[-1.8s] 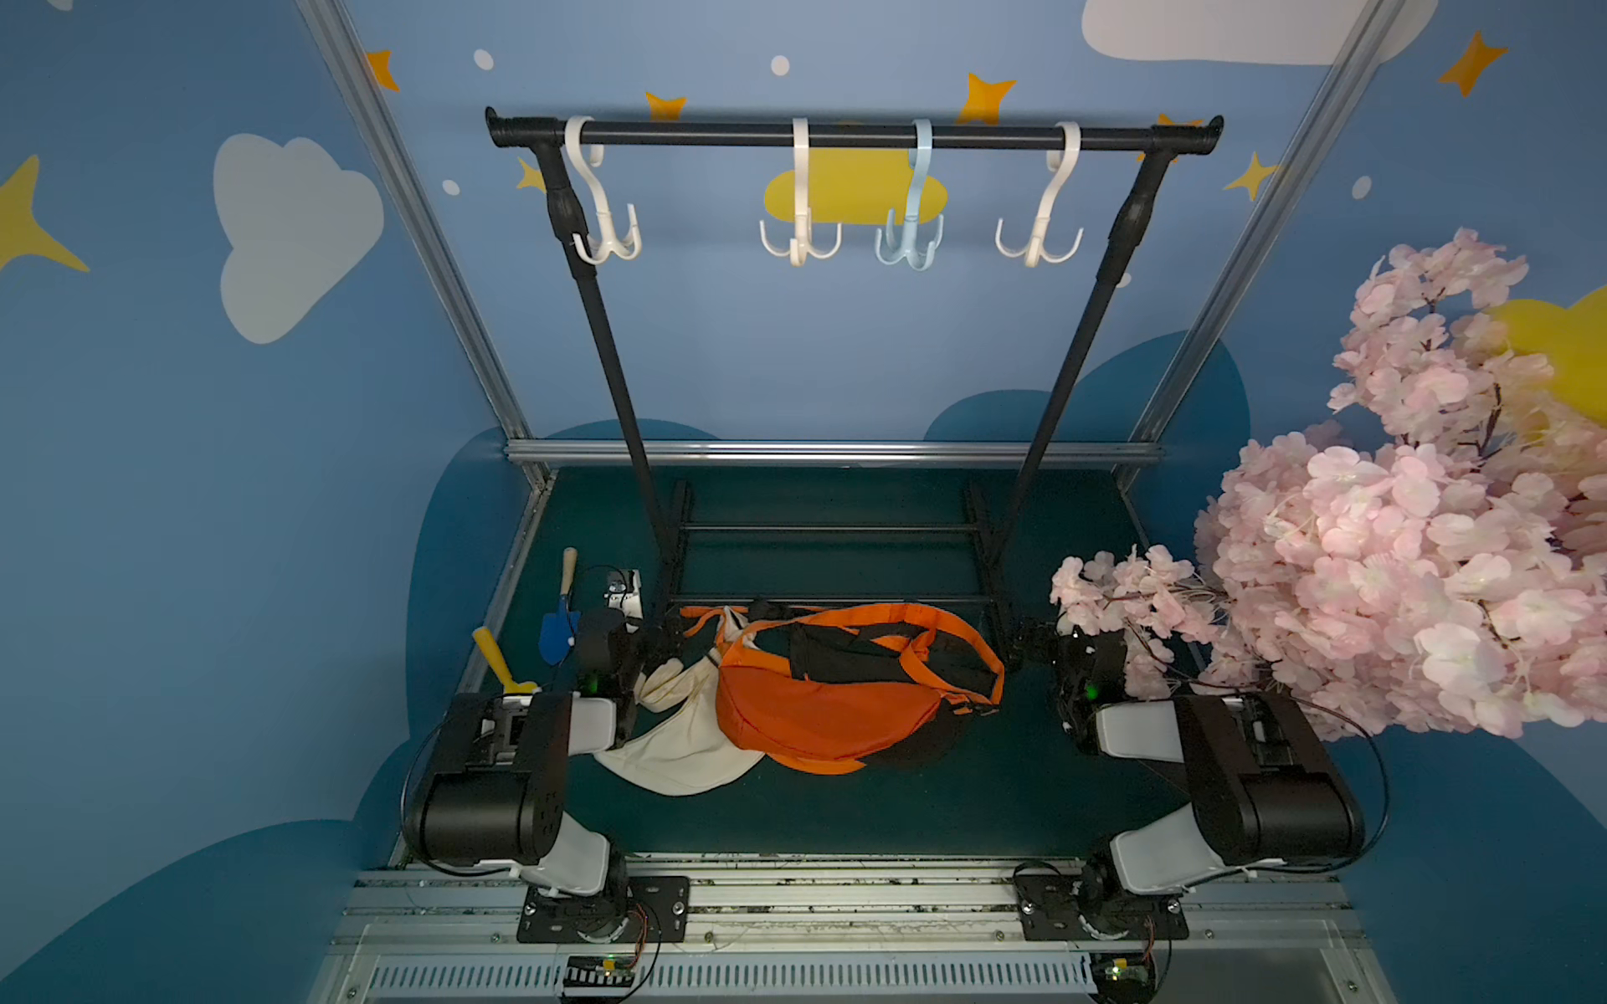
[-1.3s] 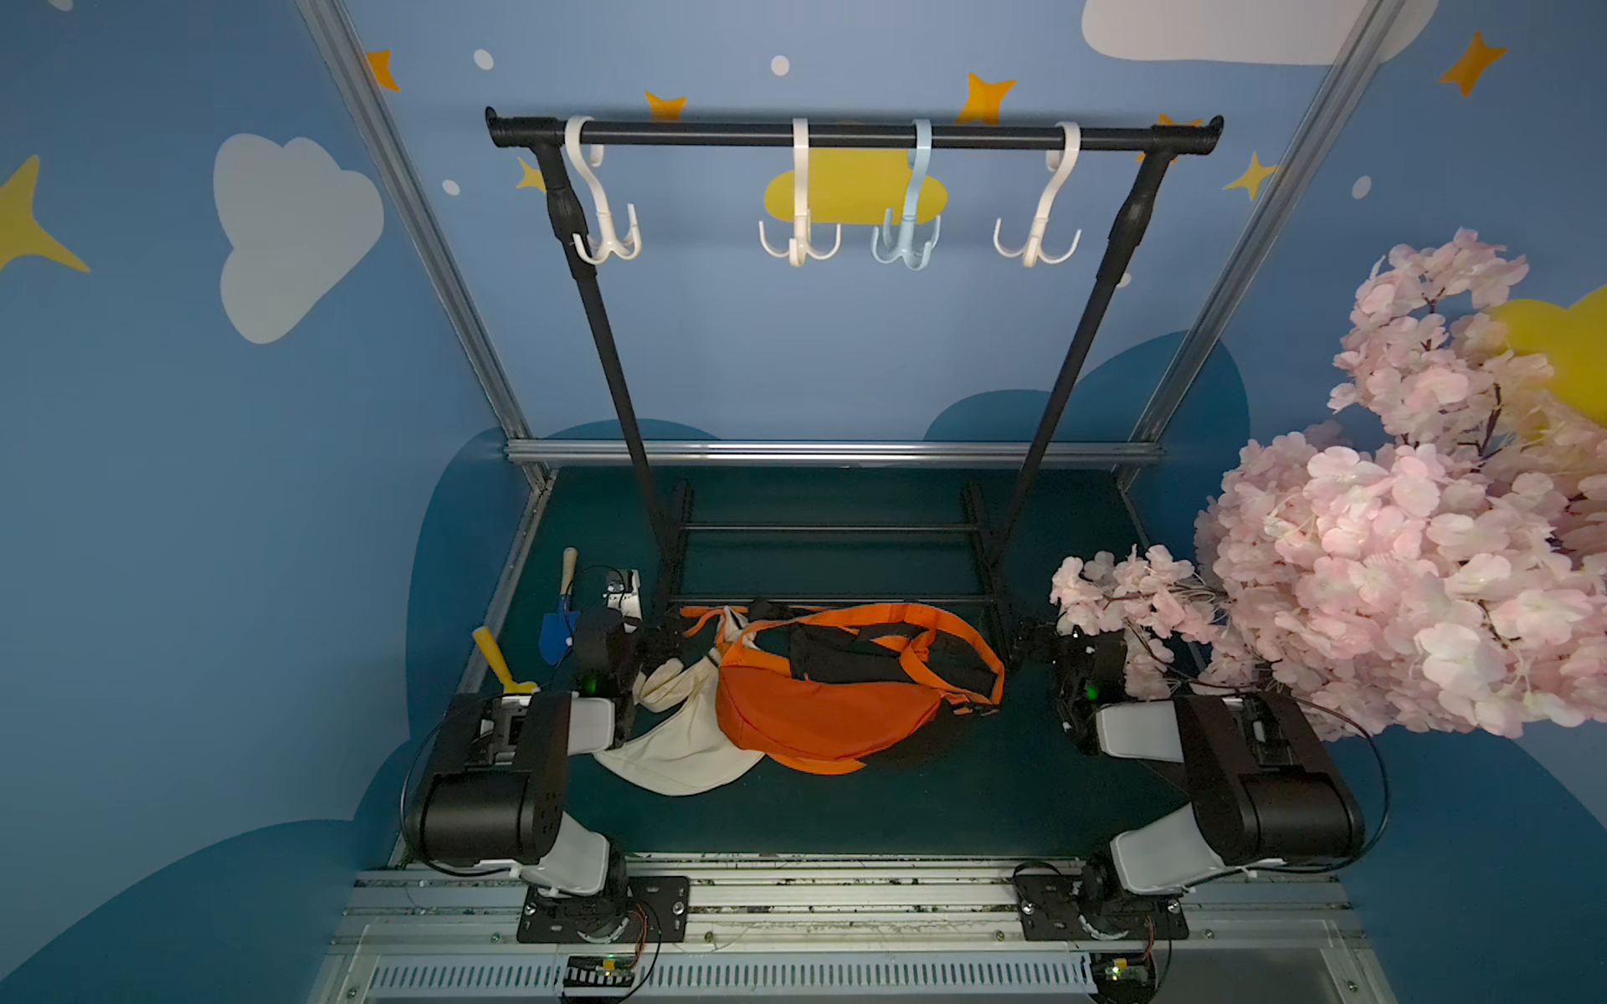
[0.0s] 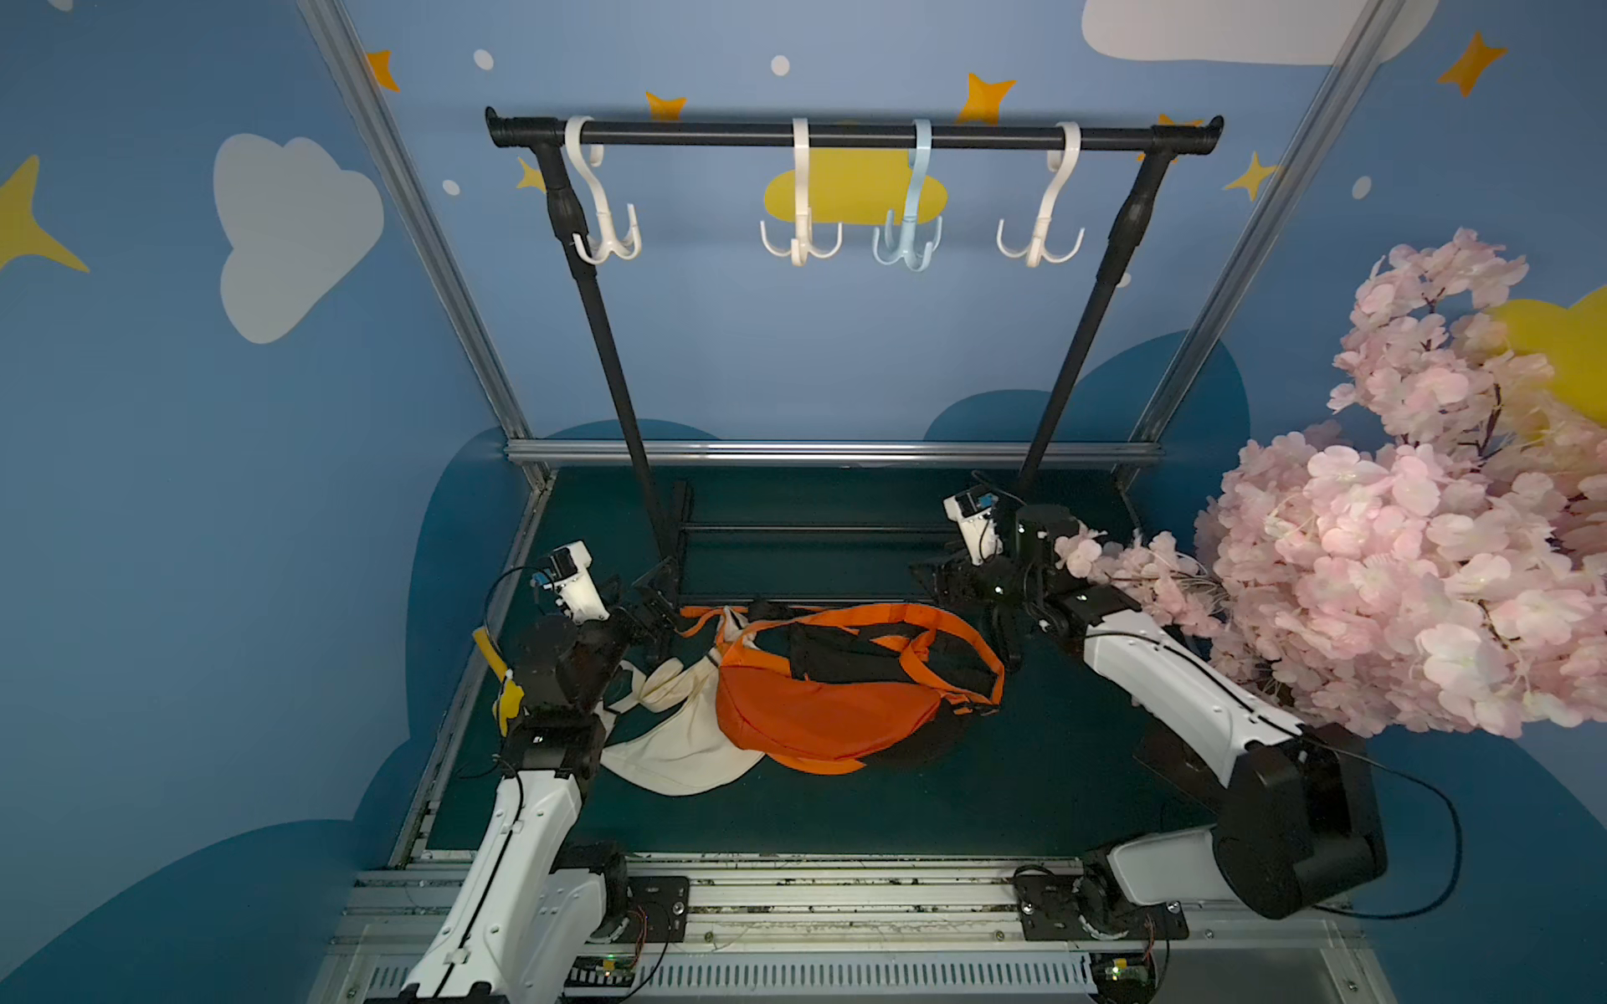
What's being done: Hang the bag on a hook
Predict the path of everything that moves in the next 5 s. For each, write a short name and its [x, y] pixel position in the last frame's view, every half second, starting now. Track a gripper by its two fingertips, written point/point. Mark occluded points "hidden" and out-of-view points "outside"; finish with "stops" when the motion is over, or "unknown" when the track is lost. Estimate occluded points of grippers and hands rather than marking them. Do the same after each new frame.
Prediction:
dark orange sling bag: [841, 690] [841, 690] [841, 689] [843, 688] [846, 687] [845, 684] [823, 666] [731, 596] [669, 535] [650, 479] [618, 424]
robot's left gripper: [624, 574]/[675, 562] [640, 583]/[689, 575] [654, 588]/[702, 581] [761, 592]/[812, 621] [794, 595]/[836, 621] [790, 571]/[791, 572] [755, 555]/[755, 555] [689, 532]/[689, 532] [592, 403]/[592, 403] [579, 304]/[579, 304] [563, 247]/[563, 247]
robot's right gripper: [913, 567]/[947, 550] [848, 610]/[870, 581] [849, 610]/[850, 610] [859, 568]/[859, 568] [855, 583]/[855, 583] [851, 586]/[851, 586] [826, 614]/[839, 600] [807, 554]/[808, 553] [740, 417]/[741, 416] [720, 384]/[721, 383] [720, 390]/[720, 390]

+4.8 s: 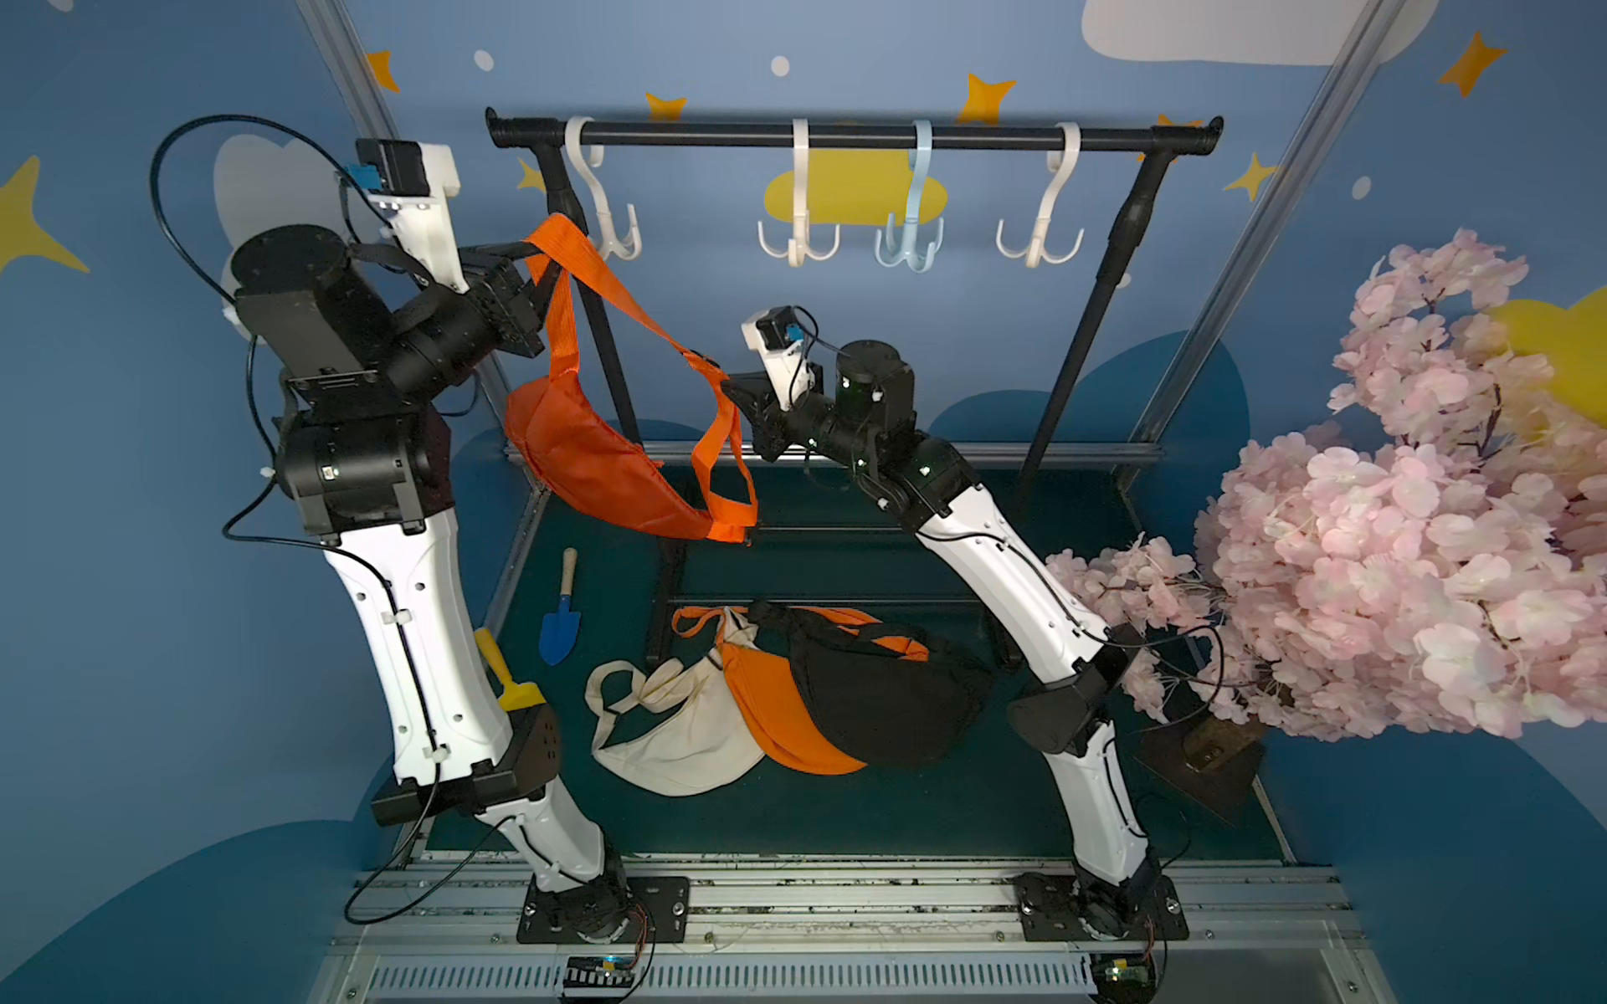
dark orange sling bag: [618, 427] [620, 418] [616, 405] [638, 399] [644, 412] [651, 435] [661, 451] [653, 447] [653, 444] [667, 444] [673, 446]
robot's left gripper: [559, 245]/[559, 245] [557, 234]/[557, 234] [527, 224]/[527, 224] [537, 219]/[537, 219] [557, 245]/[557, 244] [573, 268]/[573, 268] [622, 316]/[630, 316] [622, 307]/[622, 307] [596, 245]/[596, 245] stops
robot's right gripper: [723, 384]/[726, 382] [717, 371]/[717, 371] [718, 325]/[718, 325] [720, 308]/[720, 308] [727, 330]/[727, 330] [716, 365]/[716, 365] [711, 361]/[711, 361] [714, 354]/[714, 354] [715, 334]/[715, 334] [722, 333]/[722, 333] [727, 327]/[727, 327]

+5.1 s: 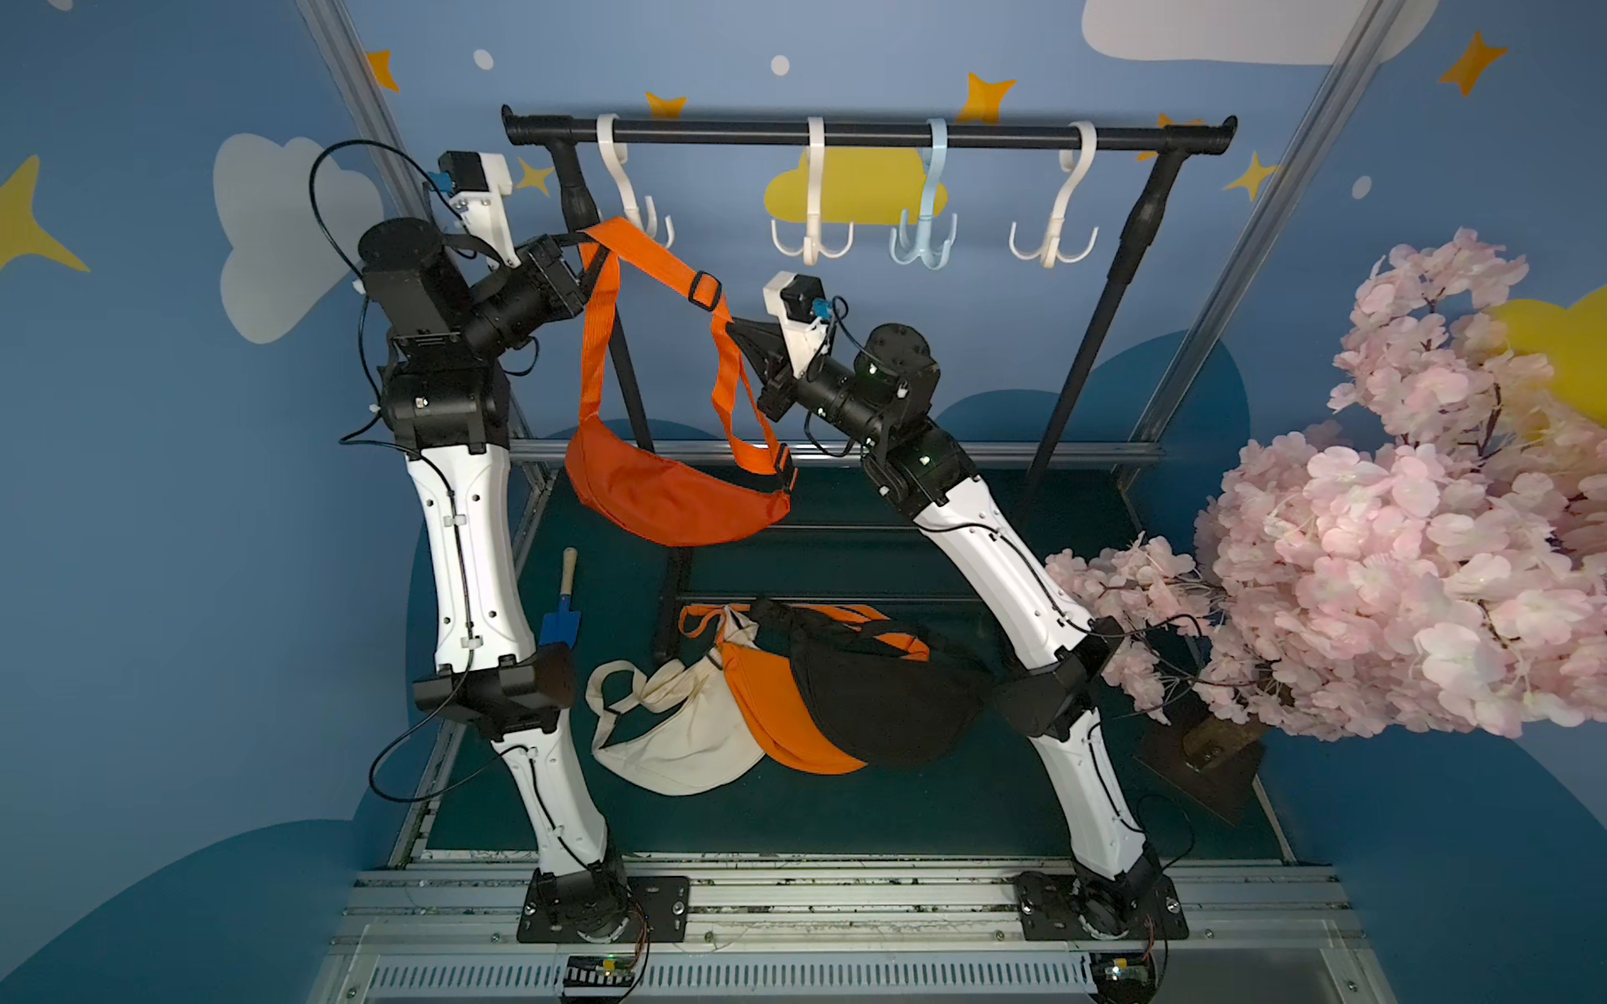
dark orange sling bag: [673, 447] [700, 439] [728, 449] stops
white multi-prong hook: [628, 191] [638, 183] [678, 188] [684, 188] stops
robot's left gripper: [601, 236]/[602, 236] [635, 250]/[636, 250] [670, 260]/[671, 260] [677, 290]/[680, 289] [654, 327]/[694, 323] [610, 394]/[670, 401] [611, 542]/[668, 539] [620, 551]/[673, 546] [635, 566]/[685, 563] [733, 597]/[777, 615] [809, 615]/[856, 644]
robot's right gripper: [732, 324]/[732, 324] [773, 314]/[773, 314] [773, 324]/[773, 324] [753, 339]/[753, 338] [747, 387]/[775, 365] [816, 508]/[852, 484] [886, 627]/[916, 613] [900, 637]/[923, 628] [902, 615]/[902, 614] [901, 565]/[901, 565] [877, 552]/[877, 552]

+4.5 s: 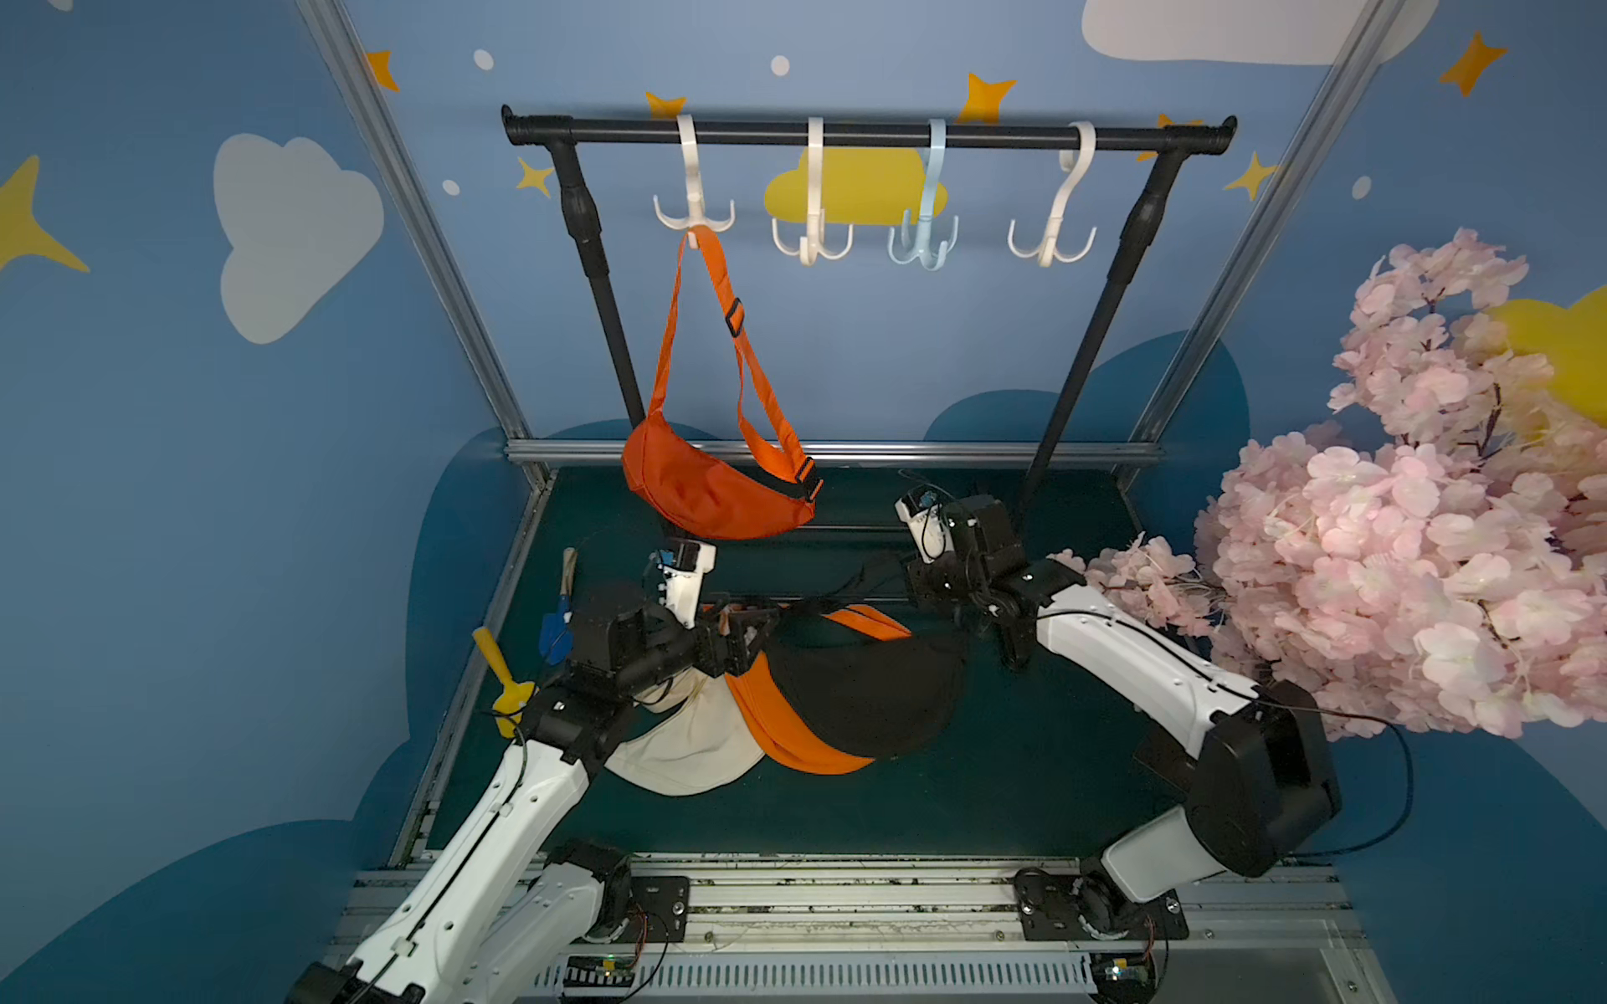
black sling bag: [866, 675] [859, 671] [852, 666] [844, 662] [835, 656] [827, 631] [818, 535] [808, 450] [803, 425] [822, 448] [837, 486]
robot's left gripper: [733, 597]/[777, 615] [810, 615]/[856, 644] [818, 580]/[863, 602] [821, 556]/[821, 556] [823, 564]/[823, 564] [804, 544]/[804, 544] [775, 418]/[775, 418] [759, 305]/[759, 306] [746, 285]/[746, 285] [753, 398]/[795, 410] [753, 428]/[799, 476]
robot's right gripper: [901, 565]/[901, 565] [877, 552]/[877, 552] [877, 558]/[877, 557] [890, 593]/[910, 579] [874, 595]/[902, 573] [865, 526]/[865, 526] [887, 406]/[887, 406] [884, 326]/[884, 326] [869, 259]/[869, 259] [840, 297]/[840, 297] [834, 339]/[834, 339]

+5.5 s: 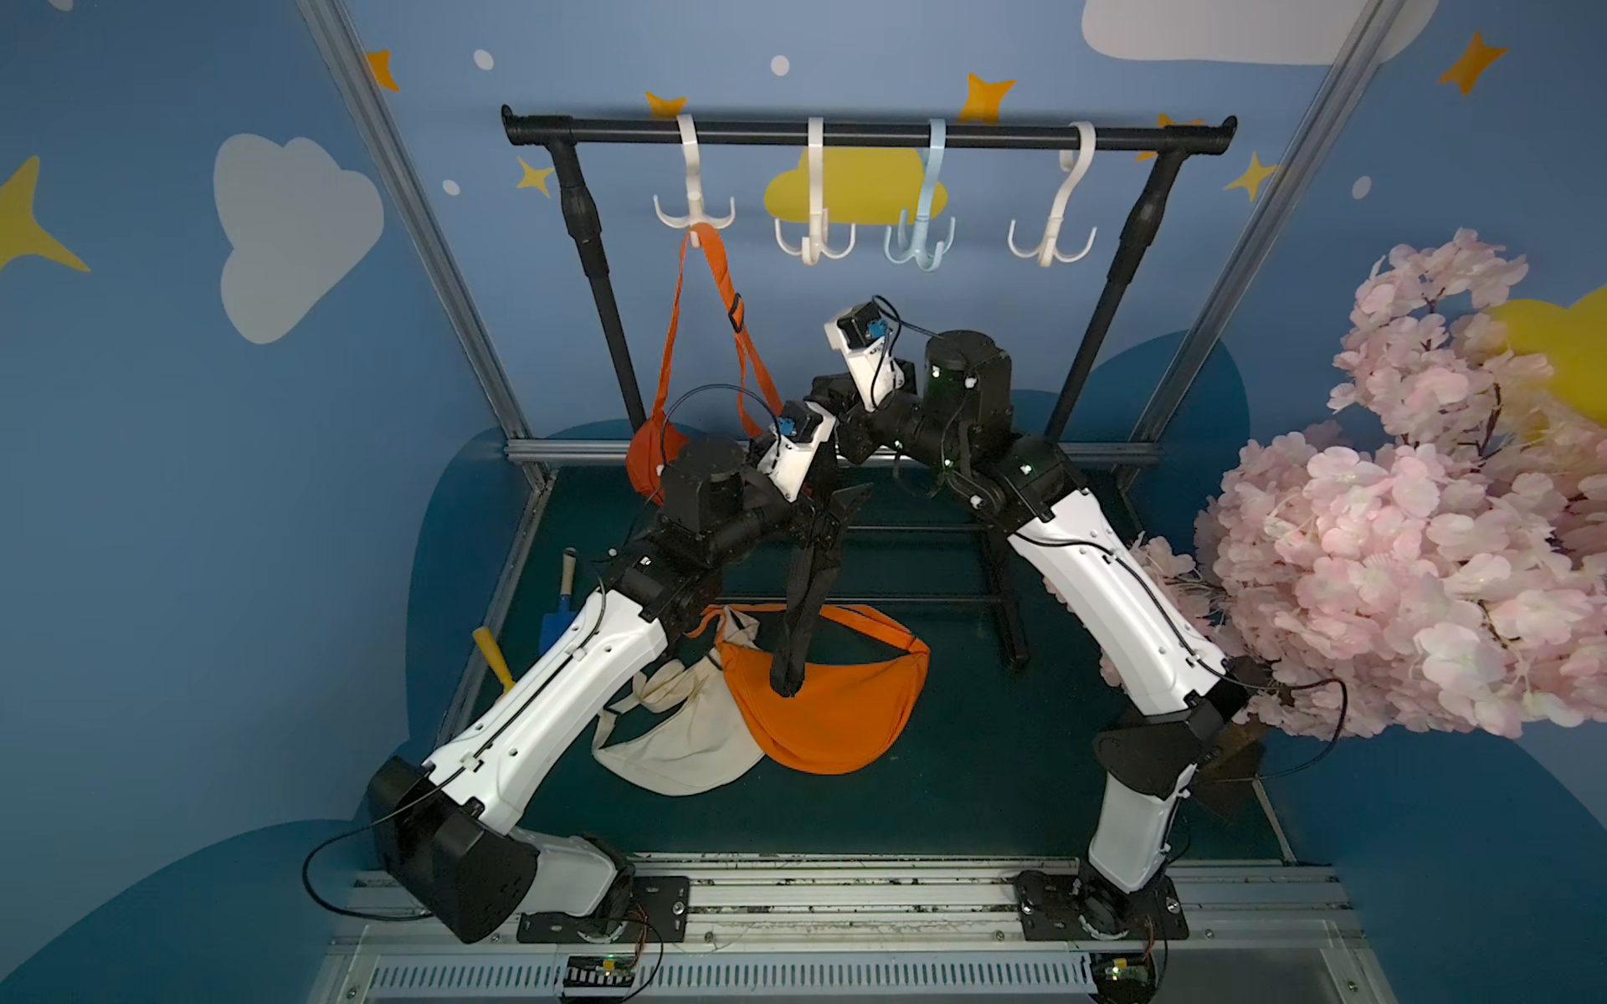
black sling bag: [813, 540] [828, 531] [828, 527] [813, 502] [813, 450] [819, 429] [818, 424] [803, 427] [839, 422] [864, 452] [823, 428]
robot's left gripper: [820, 446]/[872, 488] [812, 444]/[843, 458] [796, 440]/[799, 441] [791, 353]/[791, 353] [786, 251]/[786, 251] [782, 255]/[782, 255] [778, 248]/[779, 248] [765, 277]/[792, 278] [783, 318]/[807, 320] [828, 378]/[867, 393] [813, 375]/[824, 379]
robot's right gripper: [814, 386]/[814, 386] [826, 394]/[826, 394] [843, 412]/[843, 412] [848, 377]/[848, 377] [838, 305]/[838, 305] [838, 271]/[838, 271] [833, 264]/[833, 264] [832, 281]/[832, 281] [847, 257]/[847, 257] [840, 260]/[841, 260] [834, 274]/[834, 274]

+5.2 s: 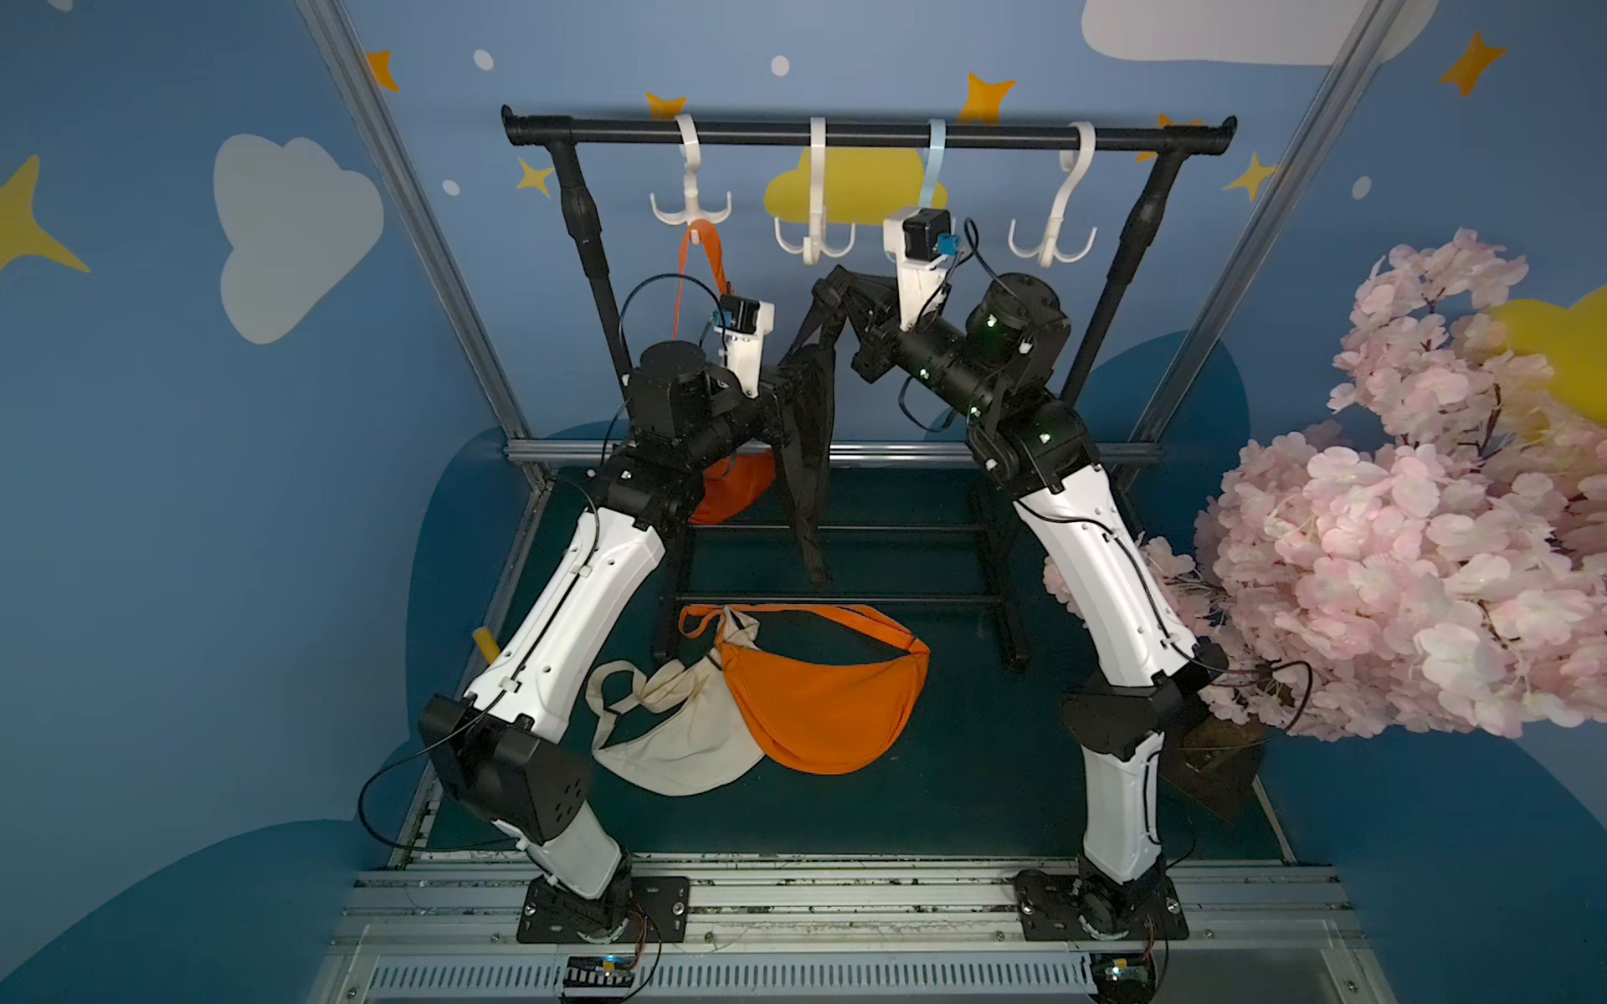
robot's left gripper: [809, 371]/[809, 371] [793, 283]/[793, 283] [794, 279]/[794, 279] [798, 288]/[798, 288] [799, 270]/[799, 270] [785, 279]/[786, 279] [790, 312]/[798, 311] [799, 318]/[799, 318] [798, 262]/[798, 262] [782, 262]/[782, 262] [781, 258]/[781, 258]
robot's right gripper: [834, 278]/[834, 278] [843, 279]/[843, 279] [853, 266]/[853, 266] [844, 270]/[844, 270] [844, 253]/[844, 253] [832, 271]/[832, 271] [820, 312]/[821, 312] [828, 313]/[828, 313] [824, 270]/[825, 270] stops

